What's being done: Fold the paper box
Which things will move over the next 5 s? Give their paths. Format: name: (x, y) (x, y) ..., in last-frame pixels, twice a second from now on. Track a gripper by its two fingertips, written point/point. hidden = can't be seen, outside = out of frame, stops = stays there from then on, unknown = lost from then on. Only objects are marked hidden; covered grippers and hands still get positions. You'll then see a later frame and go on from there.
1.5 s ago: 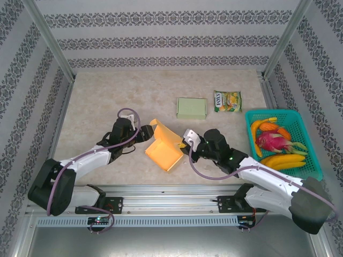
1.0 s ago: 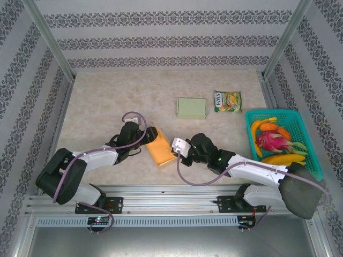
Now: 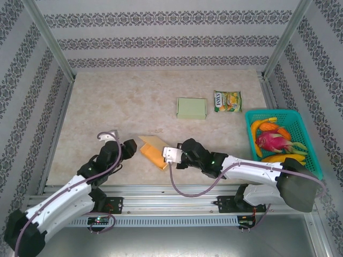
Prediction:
robot's left gripper: (123, 145)/(133, 142) (124, 138)/(135, 136) (130, 142)/(141, 141) (128, 147)/(140, 145) (128, 151)/(140, 149) (125, 152)/(138, 150) (127, 153)/(141, 149) (139, 145)/(153, 143) (141, 146)/(155, 143) (140, 148)/(158, 143) (140, 153)/(158, 147)
robot's right gripper: (170, 152)/(170, 152) (166, 158)/(166, 156) (169, 166)/(169, 156) (166, 163)/(174, 143) (163, 156)/(179, 145) (164, 155)/(181, 146) (166, 155)/(183, 146) (167, 155)/(183, 146) (174, 148)/(191, 142) stops

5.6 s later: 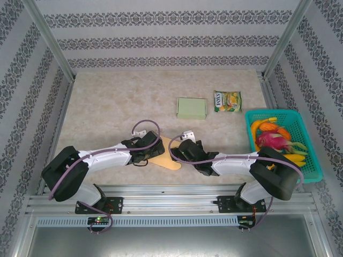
robot's left gripper: (143, 154)/(159, 148) (147, 153)/(160, 148) (148, 154)/(163, 148) (146, 158)/(164, 152) (145, 160)/(163, 153) (142, 165)/(158, 155) (145, 167)/(161, 156) (146, 163)/(161, 153) (138, 160)/(155, 150) (145, 163)/(162, 154) (150, 165)/(165, 155)

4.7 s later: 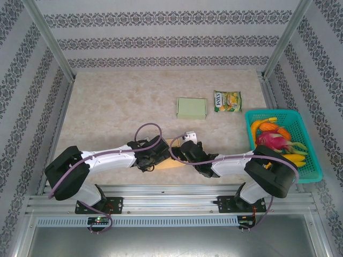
robot's left gripper: (149, 164)/(165, 155) (151, 165)/(165, 155) (150, 166)/(165, 155) (150, 166)/(164, 156) (150, 167)/(164, 156) (146, 168)/(161, 156) (147, 167)/(163, 155) (151, 156)/(165, 145) (151, 145)/(166, 136) (142, 145)/(159, 137) (137, 159)/(154, 150)
robot's right gripper: (173, 148)/(191, 145) (173, 147)/(190, 145) (173, 147)/(190, 145) (171, 147)/(189, 145) (172, 147)/(189, 146) (169, 148)/(186, 147) (171, 148)/(188, 148) (171, 154)/(185, 153) (184, 147)/(197, 146) (178, 155)/(188, 153) (175, 157)/(183, 157)

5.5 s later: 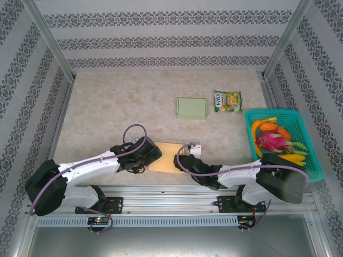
robot's right gripper: (177, 156)/(185, 157) (175, 155)/(182, 156) (174, 155)/(182, 155) (173, 154)/(180, 155) (172, 153)/(179, 154) (172, 153)/(178, 154) (171, 154)/(178, 155) (170, 155)/(177, 156) (171, 156)/(179, 156) (177, 157)/(186, 156) (173, 163)/(182, 160)

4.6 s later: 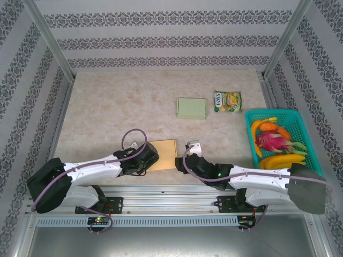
orange paper box: (161, 155) (160, 155) (159, 155) (158, 155) (158, 154) (156, 154) (155, 153) (155, 152) (155, 152) stops
robot's right gripper: (178, 158)/(187, 156) (172, 164)/(180, 161) (170, 164)/(176, 163) (170, 164)/(175, 163) (171, 164)/(175, 163) (170, 161)/(173, 160) (170, 162)/(173, 161) (169, 160)/(171, 160) (171, 164)/(174, 163) (170, 165)/(172, 164) (164, 159)/(166, 158)

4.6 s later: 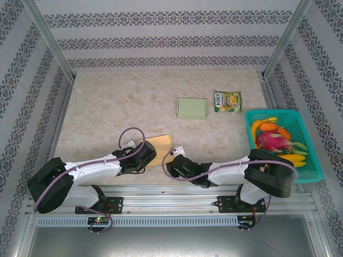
orange paper box: (156, 151) (155, 149) (154, 147) (153, 146) (154, 147) (155, 147) (156, 147) (157, 148) (159, 149) (160, 147) (162, 144)
robot's left gripper: (142, 162)/(152, 153) (144, 160)/(153, 151) (145, 156)/(158, 147) (134, 130)/(149, 125) (147, 133)/(160, 131) (153, 134)/(165, 131) (144, 139)/(157, 134) (136, 149)/(150, 142) (139, 157)/(153, 152) (142, 160)/(156, 155) (149, 157)/(164, 153)
robot's right gripper: (169, 164)/(171, 163) (164, 158)/(165, 158) (177, 150)/(177, 150) (177, 149)/(177, 149) (174, 145)/(174, 145) (173, 144)/(173, 144) (174, 140)/(174, 140) (178, 156)/(178, 156) (172, 166)/(172, 166) (169, 166)/(169, 166) (167, 165)/(167, 165)

